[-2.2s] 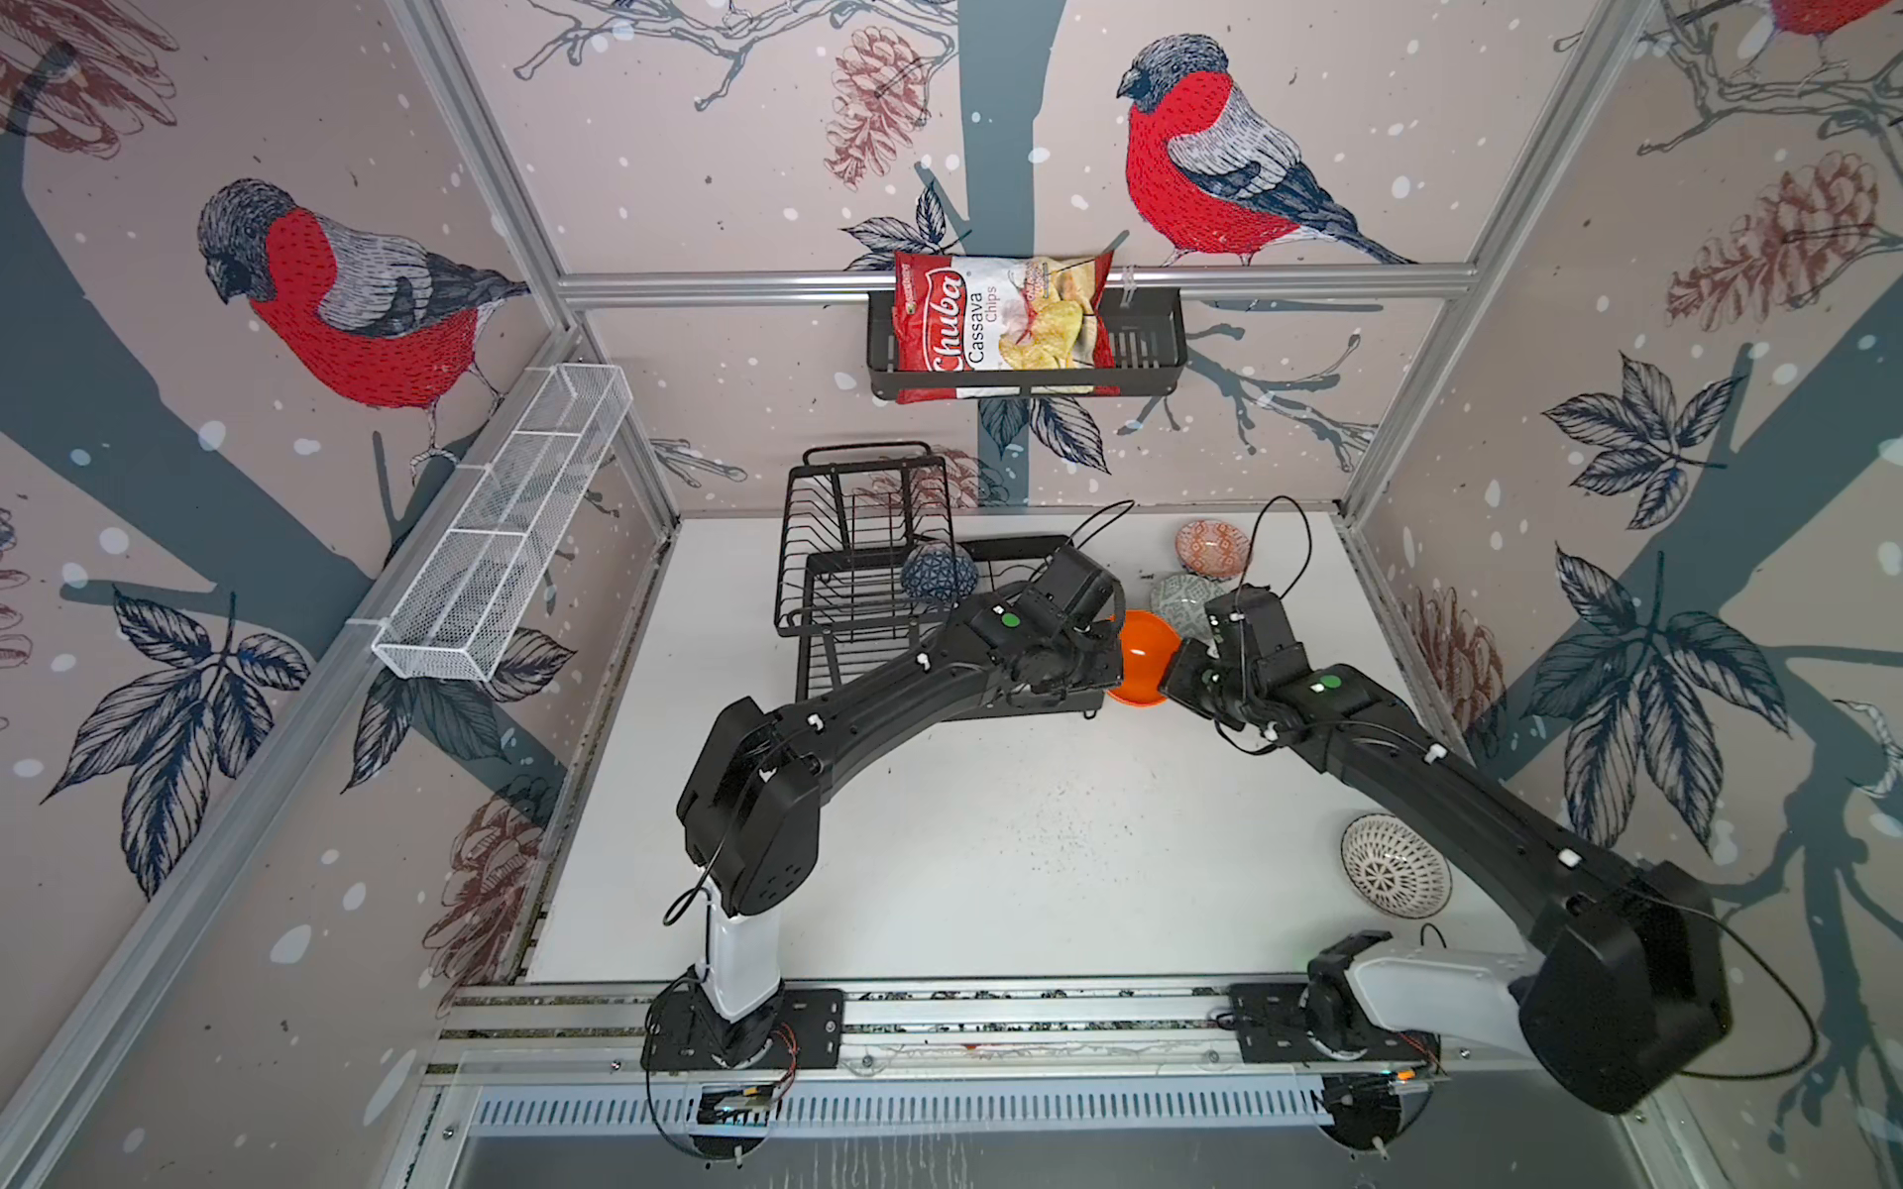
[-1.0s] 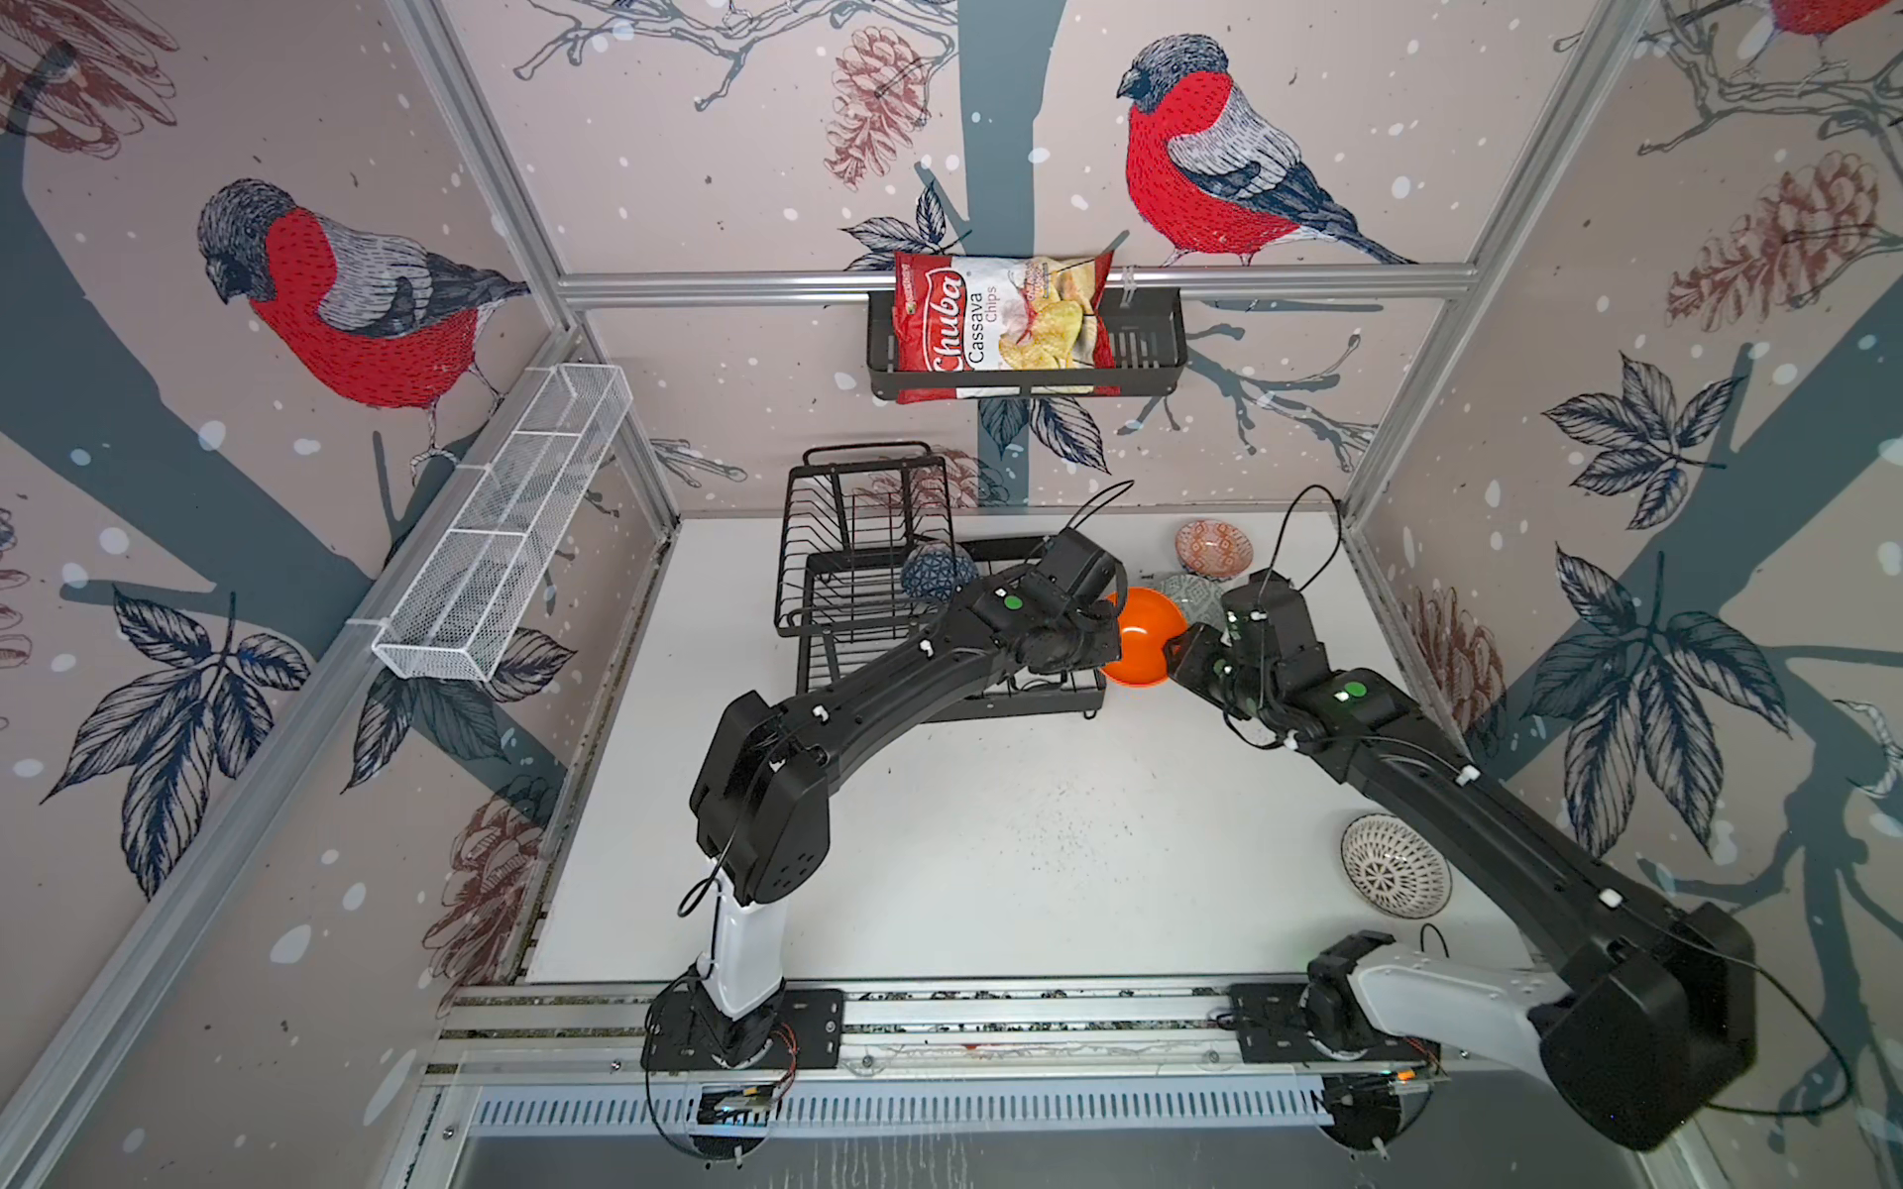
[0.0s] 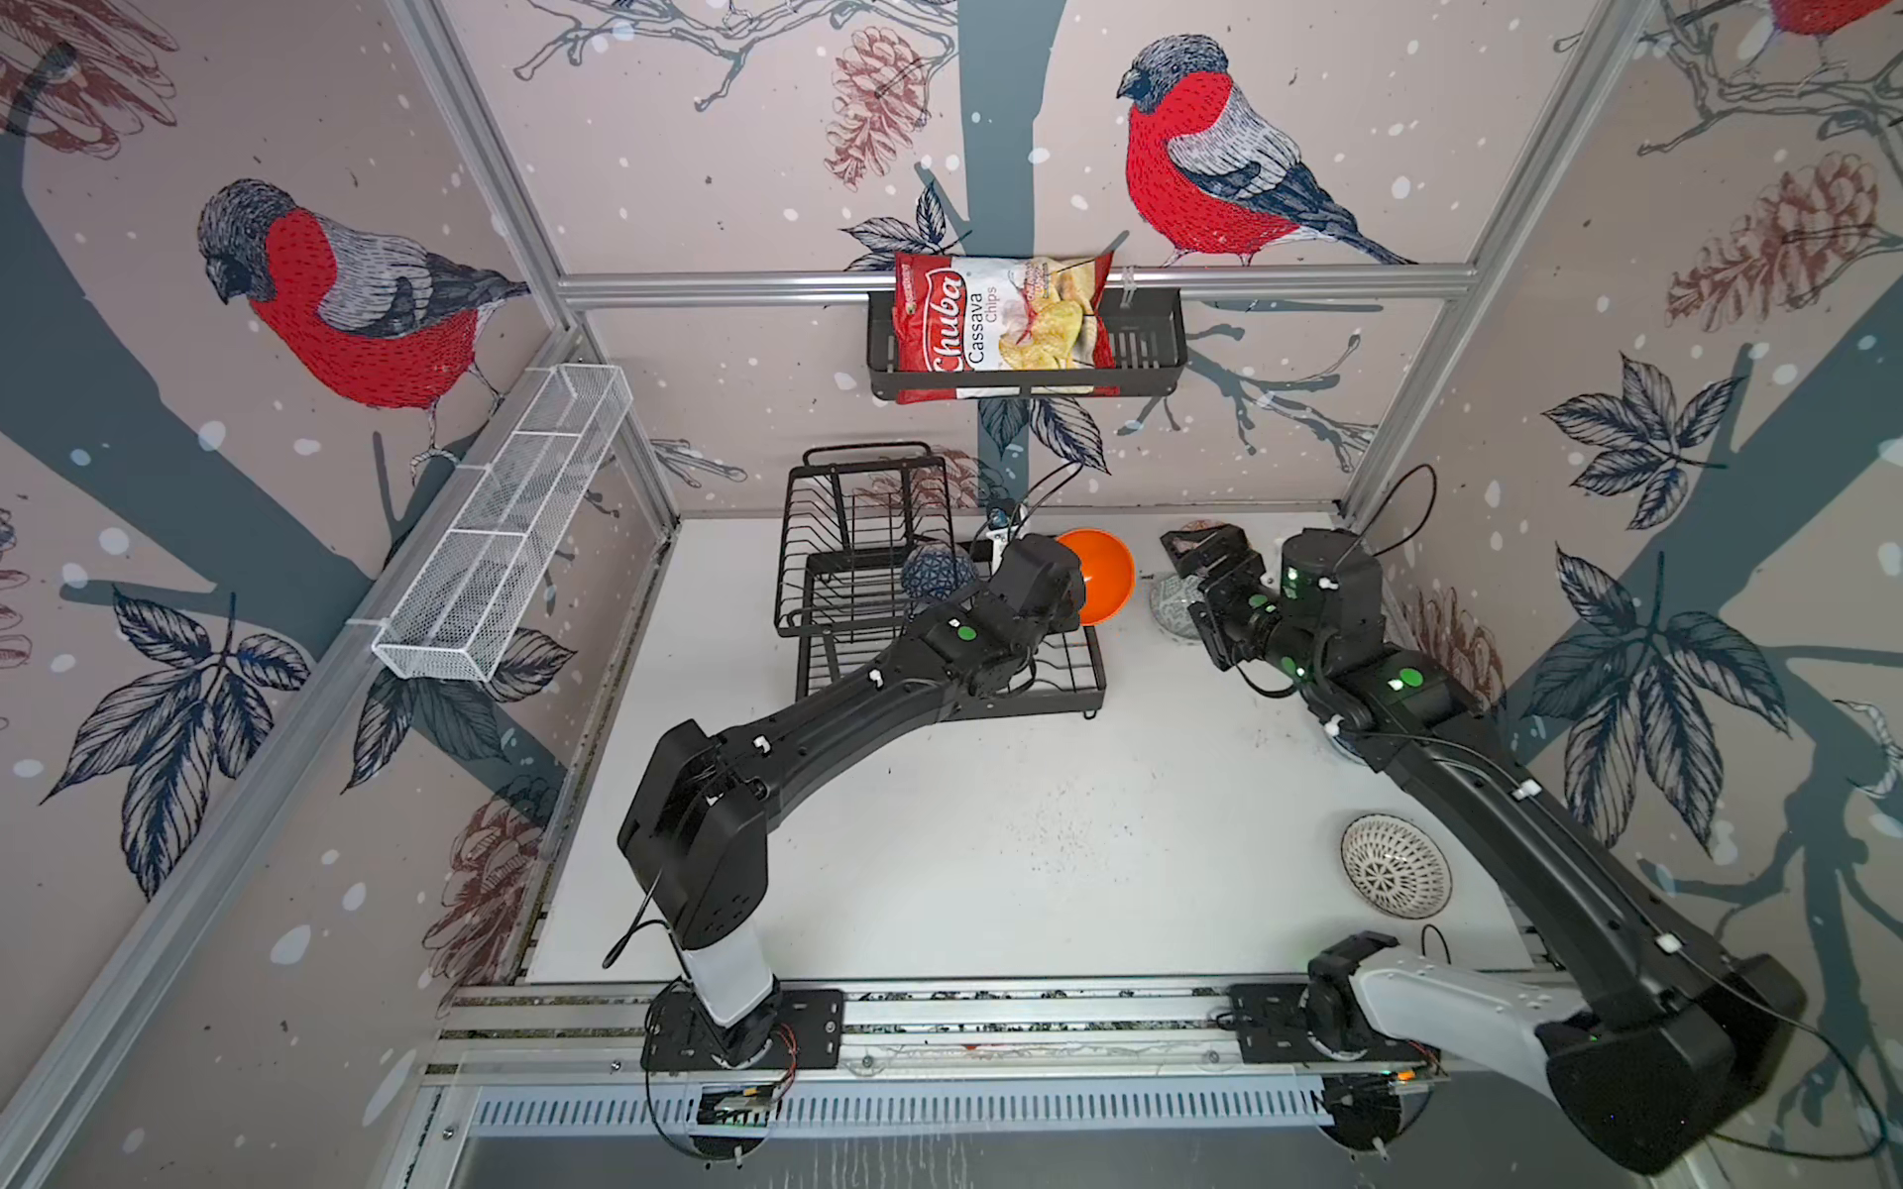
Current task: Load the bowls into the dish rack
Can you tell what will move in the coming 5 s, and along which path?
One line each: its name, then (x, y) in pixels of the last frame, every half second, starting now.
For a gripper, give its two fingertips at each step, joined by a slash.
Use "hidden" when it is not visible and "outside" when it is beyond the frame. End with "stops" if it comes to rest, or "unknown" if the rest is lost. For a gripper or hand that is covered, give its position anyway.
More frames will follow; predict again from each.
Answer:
robot's left gripper: (1041, 579)/(1048, 578) (1043, 562)/(1049, 562) (1046, 571)/(1053, 570) (1032, 578)/(1039, 578) (1029, 581)/(1036, 580) (1028, 580)/(1035, 579) (1023, 580)/(1053, 577) (986, 588)/(1053, 578) (973, 580)/(1053, 569) (962, 561)/(1044, 550) (940, 551)/(1020, 552)
robot's right gripper: (1166, 537)/(1190, 603) (1124, 513)/(1124, 587) (1101, 507)/(1095, 564) (1080, 518)/(1075, 554) (1071, 524)/(1070, 531) (1071, 525)/(1070, 532) (1092, 520)/(1091, 525) (1104, 533)/(1103, 538) (1121, 552)/(1121, 557) (1105, 551)/(1104, 556) (1063, 555)/(1063, 559)

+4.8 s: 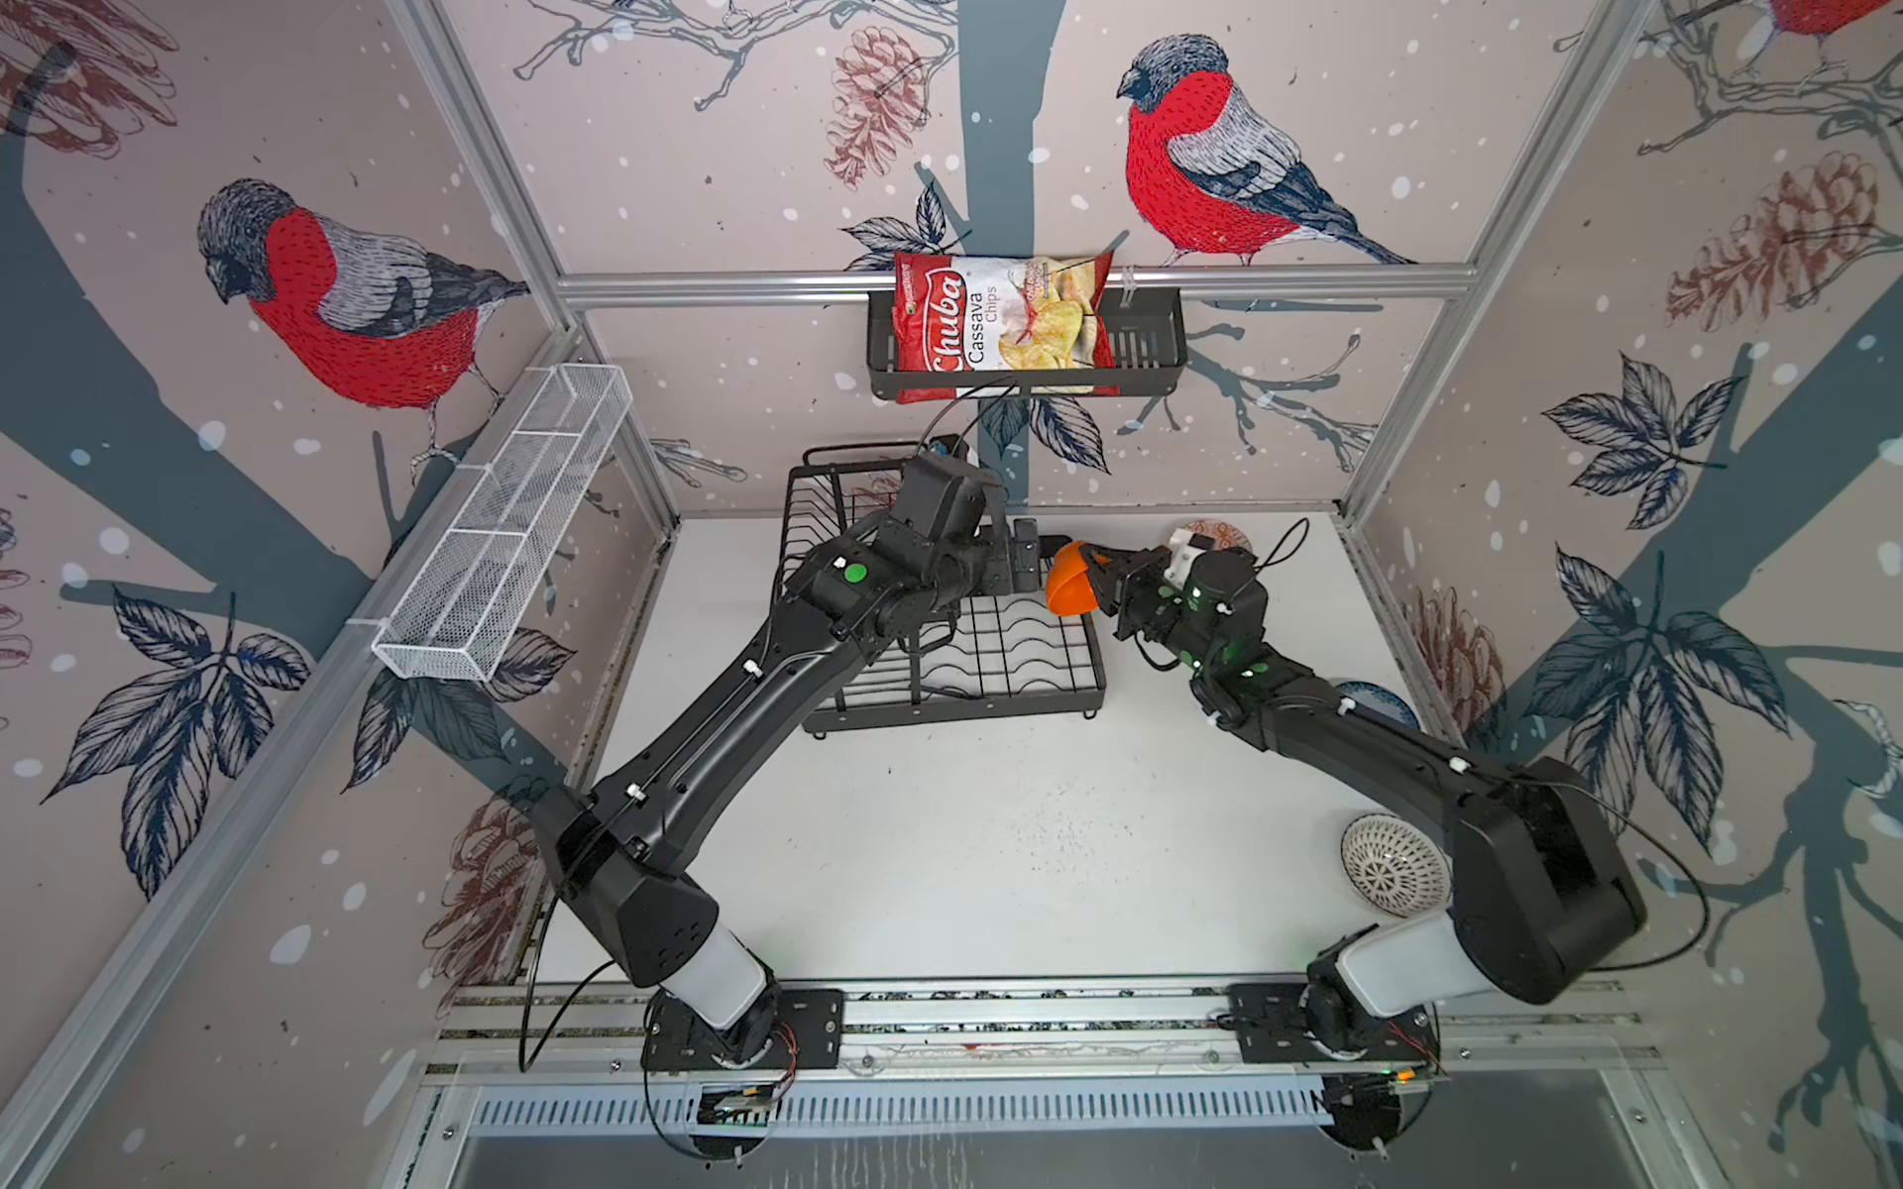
orange bowl: (1073, 580) (1039, 591) (998, 597) (971, 592) (946, 598) (933, 603) (933, 606) stops
robot's left gripper: (954, 549)/(1036, 544) (935, 541)/(1013, 547) (921, 553)/(997, 561) stops
robot's right gripper: (1082, 548)/(1082, 552) (1039, 551)/(1039, 556) (1000, 565)/(1000, 569) (965, 550)/(965, 554) (944, 559)/(944, 563) (928, 567)/(928, 571) (926, 568)/(925, 572) (930, 576)/(930, 580) (933, 579)/(932, 584) stops

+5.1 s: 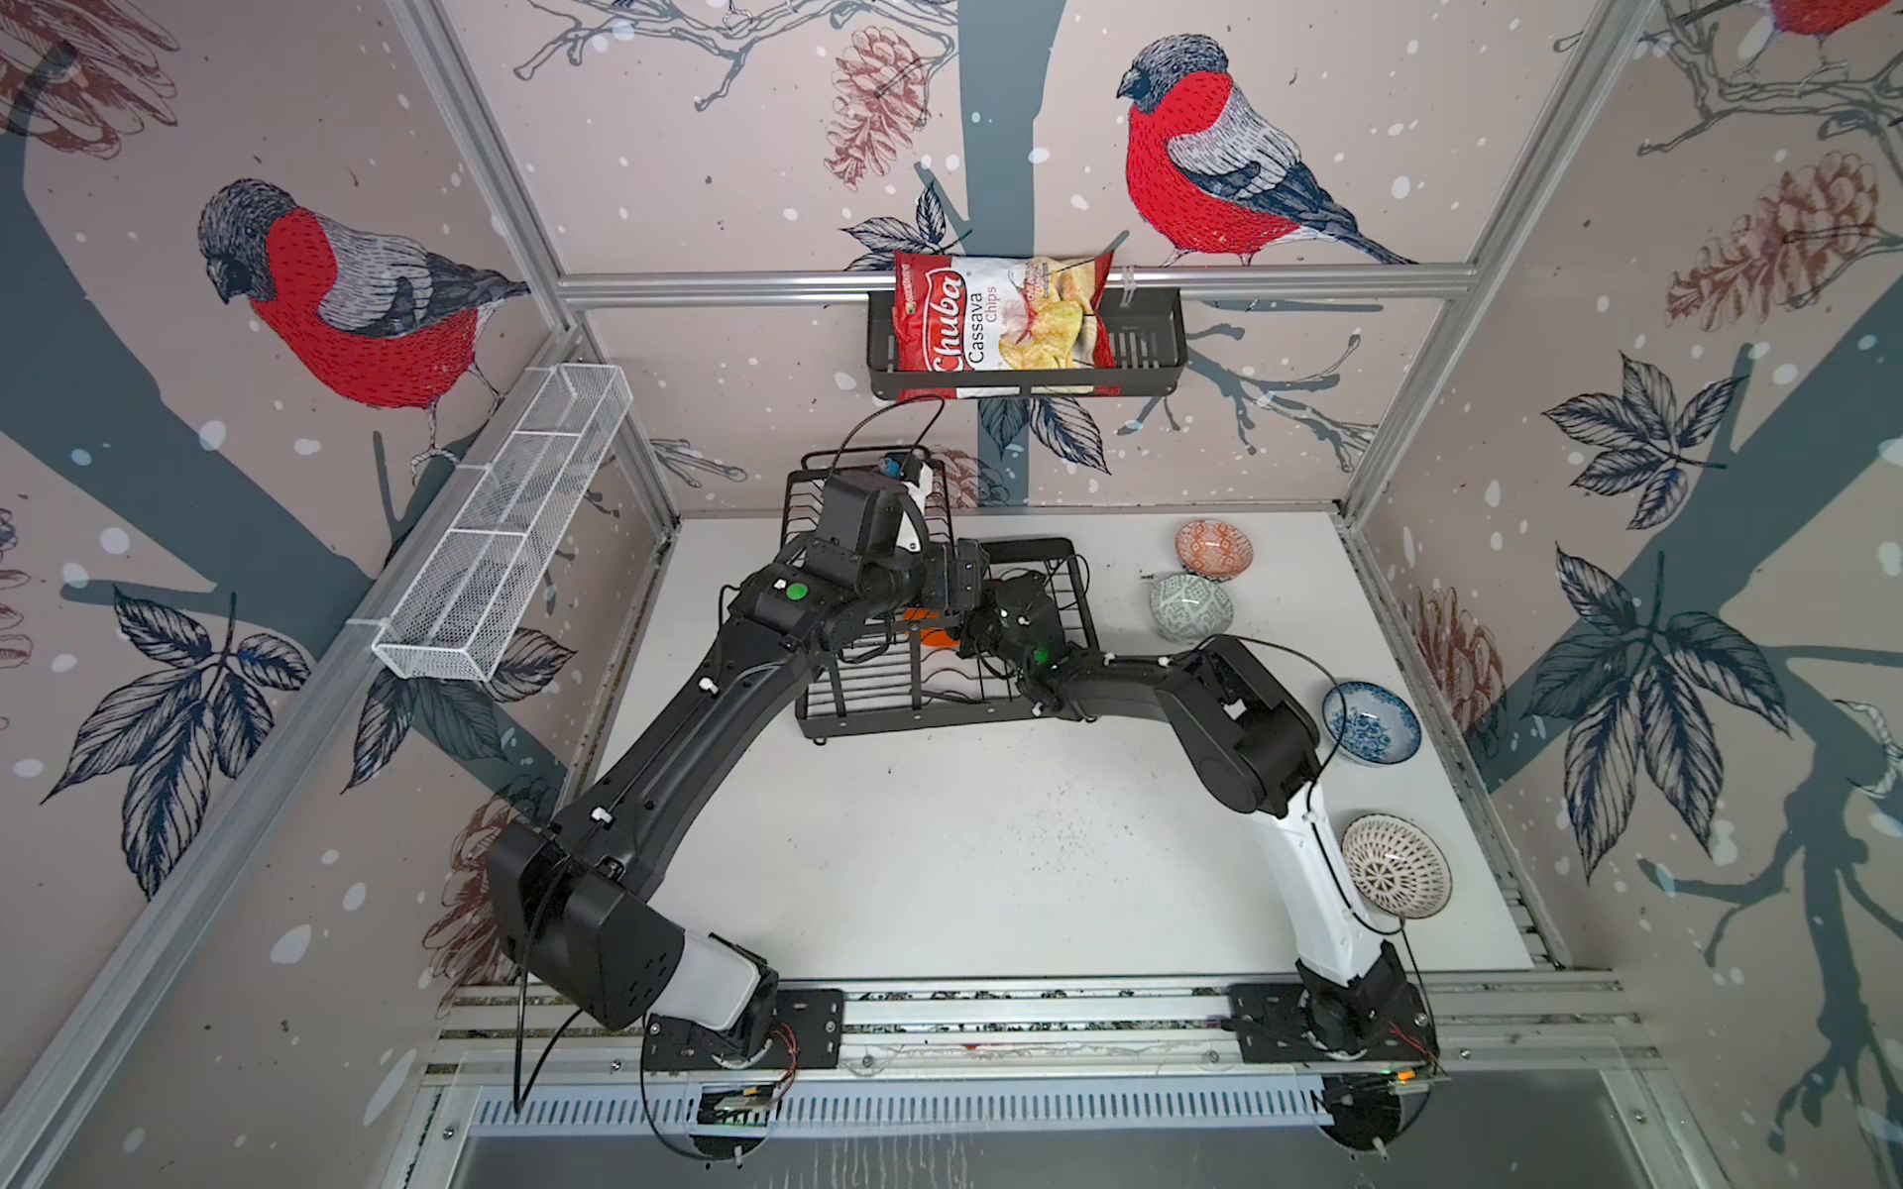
robot's left gripper: (911, 556)/(985, 560) (912, 557)/(986, 561) (912, 557)/(986, 562) (912, 558)/(986, 562) (912, 558)/(986, 562) (911, 557)/(985, 561) (908, 544)/(984, 547) (913, 541)/(988, 536) (1002, 519)/(1077, 514) (1076, 536)/(1152, 533) (1085, 554)/(1158, 546)
robot's right gripper: (935, 585)/(933, 597) (937, 586)/(935, 601) (939, 586)/(936, 603) (941, 585)/(939, 606) (944, 578)/(941, 603) (950, 570)/(948, 603) (968, 560)/(966, 608) (1015, 518)/(1022, 578) (1094, 525)/(1141, 572) (1209, 580)/(1267, 624) (1202, 605)/(1254, 642)

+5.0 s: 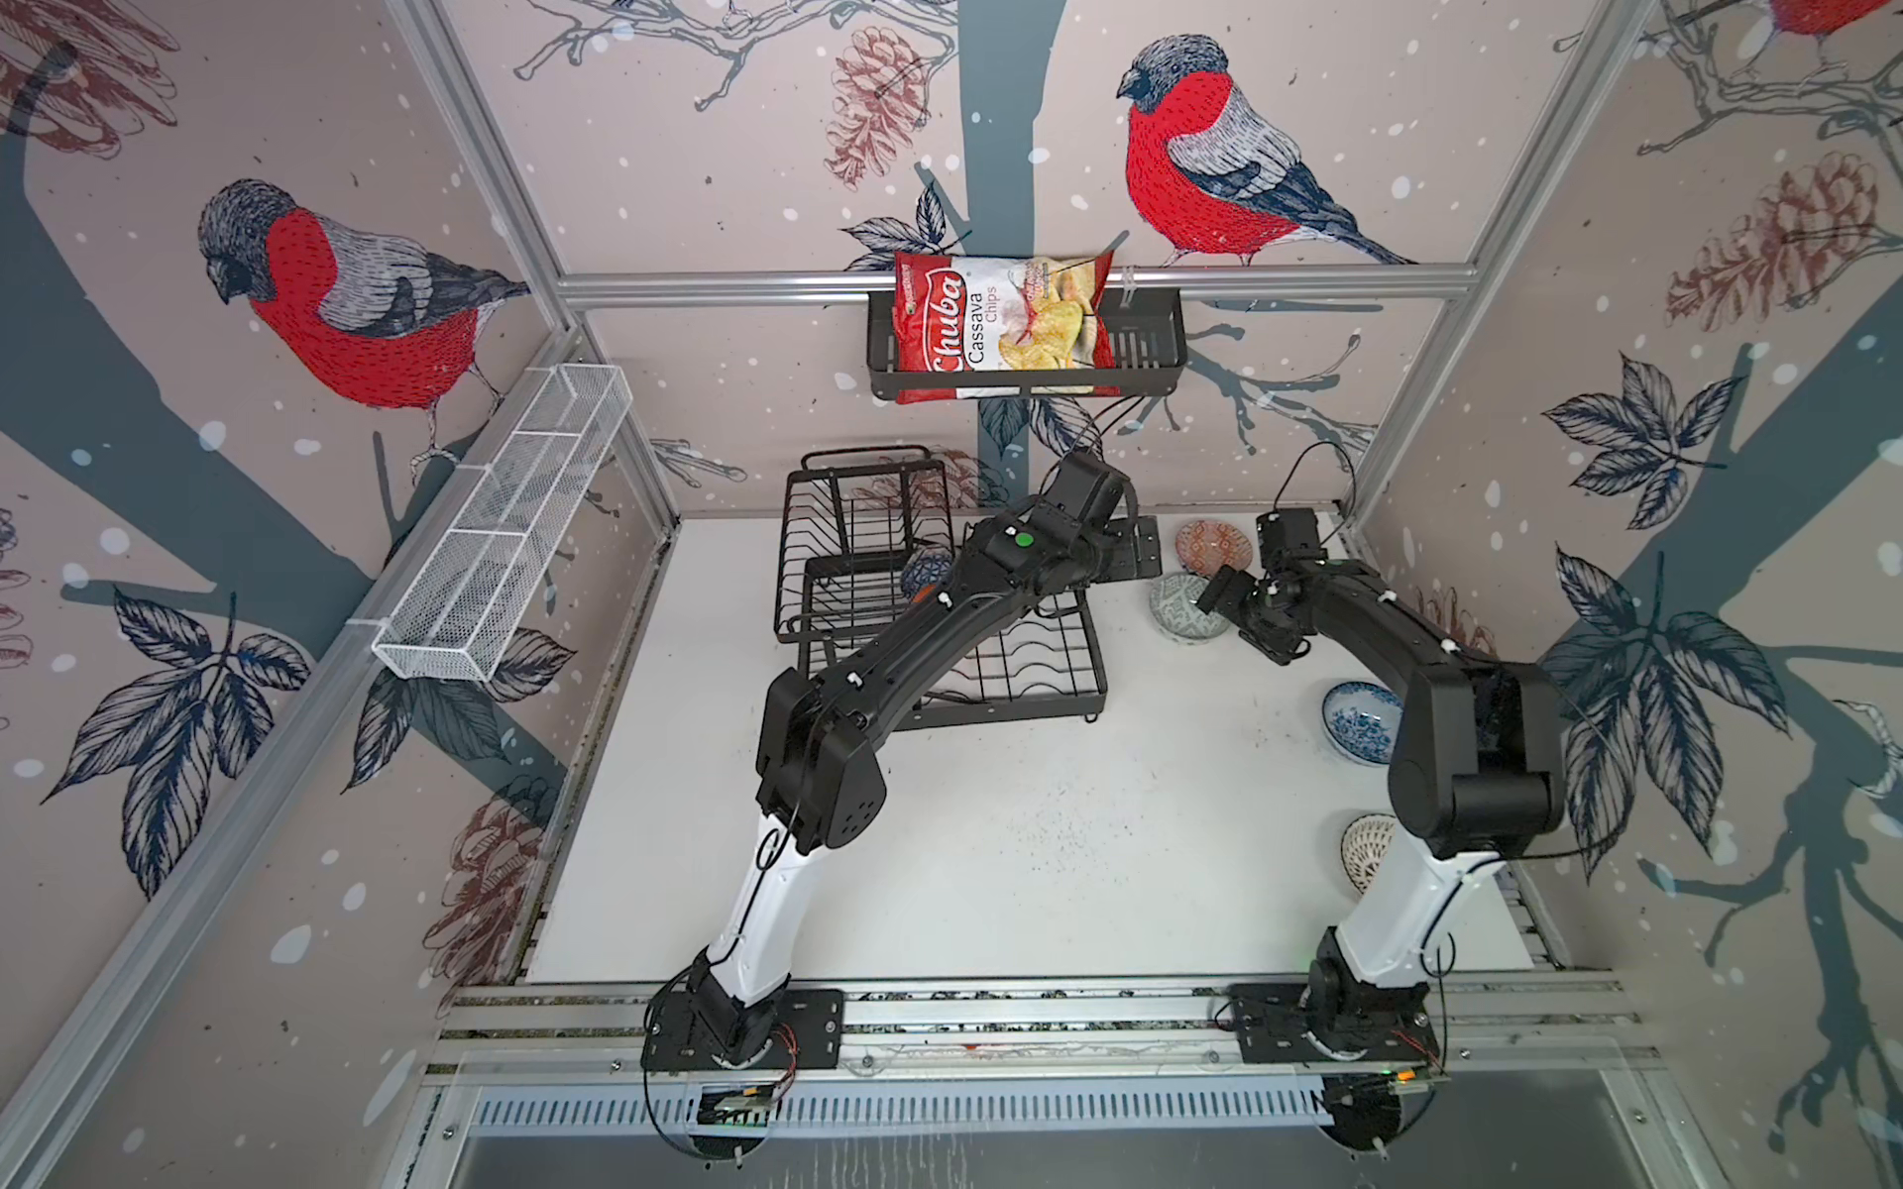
pale green patterned bowl: (1186, 606) (1186, 606) (1192, 609) (1169, 618) (1159, 601) (1149, 588) (1143, 586) (1138, 589) (1136, 590) (1134, 574) (1125, 540)
robot's left gripper: (1085, 554)/(1158, 546) (1081, 559)/(1153, 551) (1096, 587)/(1166, 576) (1081, 599)/(1151, 591) (1081, 625)/(1152, 615) (1073, 622)/(1123, 613) (1087, 618)/(1116, 611) (1100, 606)/(1105, 604) (1094, 616)/(1099, 615) (1088, 586)/(1093, 585) (1077, 550)/(1082, 549)
robot's right gripper: (1202, 605)/(1254, 642) (1198, 627)/(1234, 651) (1216, 627)/(1223, 633) (1202, 644)/(1206, 646) (1181, 613)/(1185, 616) (1171, 604)/(1175, 606) (1168, 603)/(1172, 606) (1164, 599)/(1171, 603) (1158, 588)/(1176, 598) (1160, 551)/(1204, 581) (1187, 502)/(1229, 553)

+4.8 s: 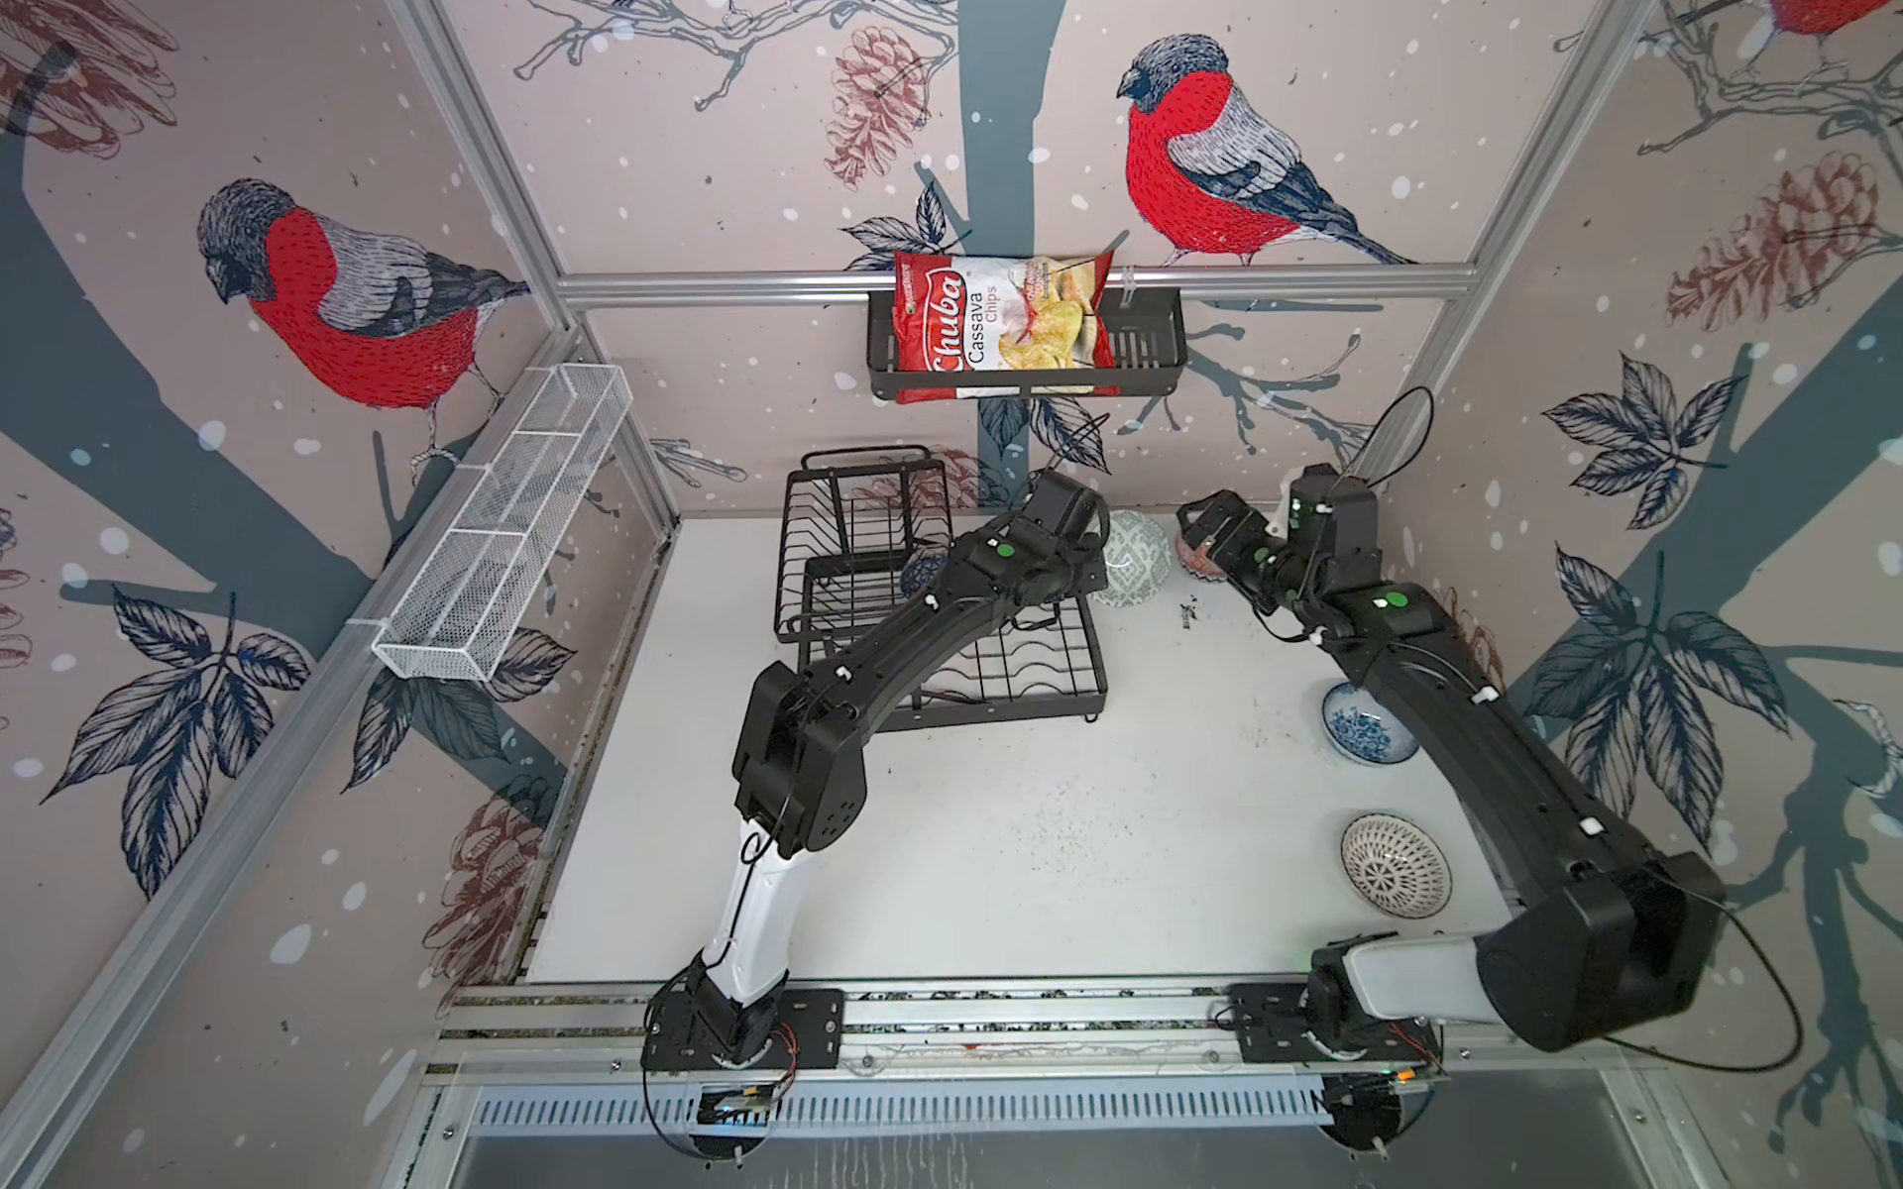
pale green patterned bowl: (1130, 553) (1111, 525) (1099, 523) (1102, 521) (1108, 527) (1102, 535) (1092, 541) (1082, 544) (1072, 546) (1077, 550) (1088, 553)
robot's left gripper: (1082, 567)/(1087, 566) (1063, 528)/(1068, 527) (1046, 530)/(1051, 529) (1053, 513)/(1059, 513) (1057, 519)/(1062, 519) (1050, 527)/(1056, 528) (1043, 542)/(1048, 542) (1031, 550)/(1037, 550) (1024, 552)/(1030, 552) (1027, 552)/(1037, 553) (1024, 543)/(1056, 546)
robot's right gripper: (1181, 511)/(1230, 558) (1194, 473)/(1220, 535) (1180, 461)/(1170, 535) (1152, 480)/(1131, 552) (1139, 478)/(1114, 538) (1130, 489)/(1116, 522) (1106, 498)/(1102, 507) (1091, 502)/(1088, 509) stops

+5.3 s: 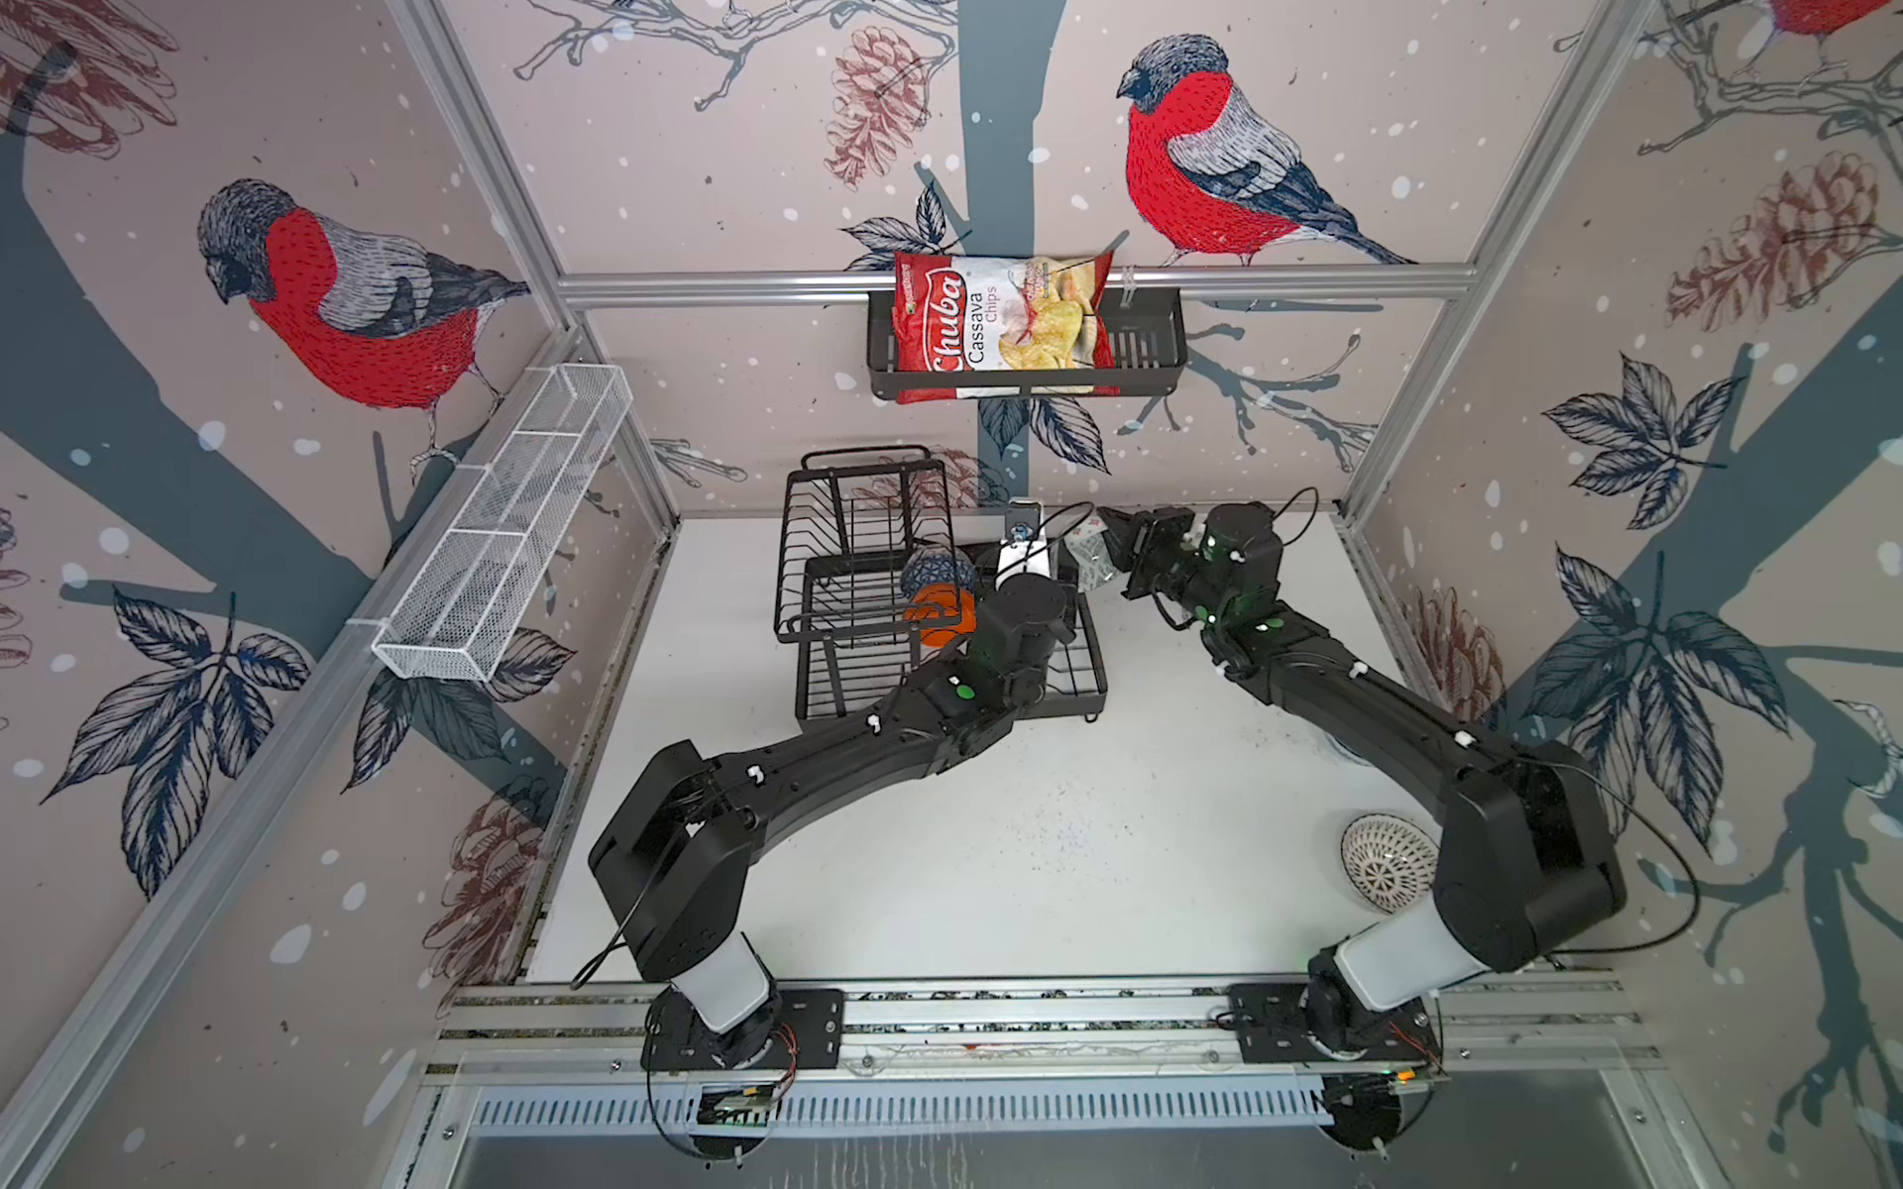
pale green patterned bowl: (1094, 556) (1076, 568) (1029, 594) (991, 618) (963, 633) (948, 645) stops
robot's left gripper: (1009, 539)/(1060, 541) (942, 505)/(1027, 494) (903, 533)/(980, 510) (851, 564)/(924, 535) (845, 577)/(917, 549) stops
robot's right gripper: (1099, 509)/(1097, 514) (1094, 531)/(1093, 535) (1047, 569)/(1045, 572) (1004, 587)/(1002, 591) (979, 595)/(978, 599) (950, 609)/(949, 613) (936, 612)/(935, 616) (945, 620)/(944, 624) stops

